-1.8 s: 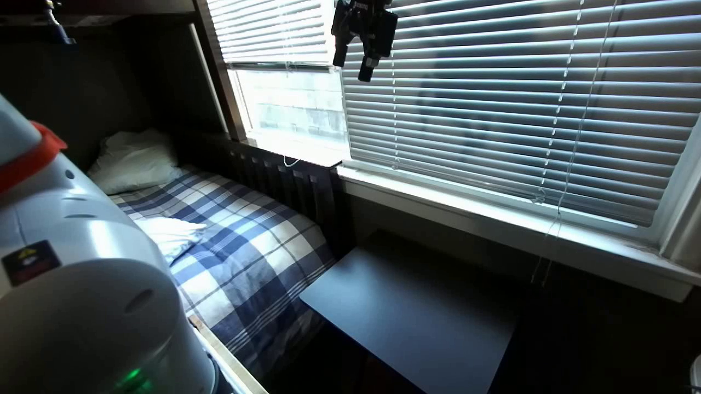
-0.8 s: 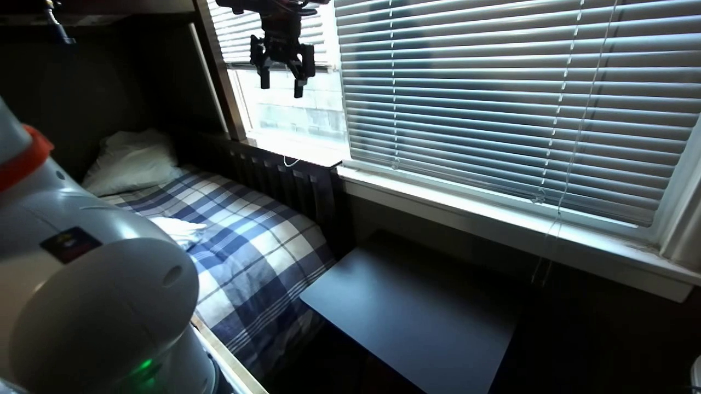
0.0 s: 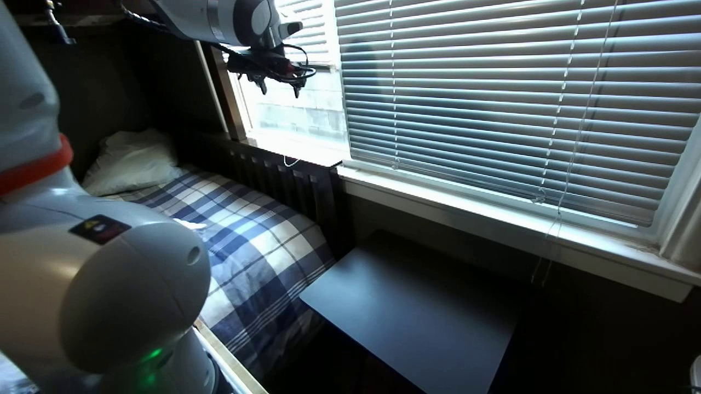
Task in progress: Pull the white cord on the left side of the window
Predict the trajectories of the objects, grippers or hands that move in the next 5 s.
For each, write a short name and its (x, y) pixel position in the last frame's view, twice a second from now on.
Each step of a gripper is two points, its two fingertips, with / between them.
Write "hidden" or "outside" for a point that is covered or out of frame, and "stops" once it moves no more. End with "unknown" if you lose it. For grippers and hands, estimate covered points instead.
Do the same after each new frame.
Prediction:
white pull cord: (287, 84) (287, 84) (287, 84) (287, 84) (287, 84) (287, 84) (287, 84) (287, 84) (282, 84) (264, 84) (255, 84)
gripper: (297, 96)/(267, 94) (300, 104)/(272, 103) (300, 103)/(271, 101) (301, 105)/(274, 103) (307, 106)/(281, 103) (305, 105)/(288, 102) (304, 105)/(286, 102) (300, 103)/(293, 102) (290, 101)/(289, 101) (255, 99)/(254, 99) (244, 91)/(243, 91)

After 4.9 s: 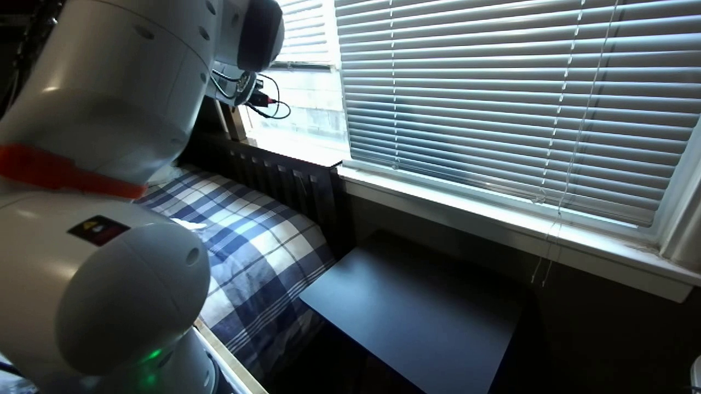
white pull cord: (255, 84) hidden hidden hidden hidden (275, 70) (283, 67) (287, 65) (285, 63) (290, 60) (294, 58)
white slatted window blind: (269, 31) (269, 29) (269, 28) (271, 34) (274, 49) (277, 61) (279, 65) (279, 67) (276, 65) (279, 69) (281, 71)
gripper: (244, 91)/(244, 91) (241, 99)/(241, 99) (243, 107)/(243, 107) (233, 84)/(233, 84) (247, 57)/(246, 57) (254, 29)/(253, 29) (269, 18)/(268, 18) (285, 26)/(284, 26) (278, 38)/(278, 38) (279, 22)/(278, 22) (290, 10)/(290, 11)

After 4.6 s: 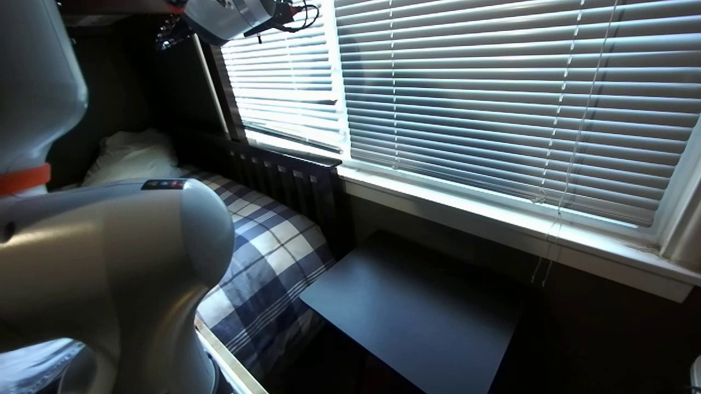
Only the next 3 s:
gripper: (282, 19)/(282, 20) (290, 11)/(290, 11) (296, 10)/(296, 10) (302, 8)/(301, 8) (300, 25)/(286, 32) (316, 65)/(290, 70) (313, 74)/(282, 70)

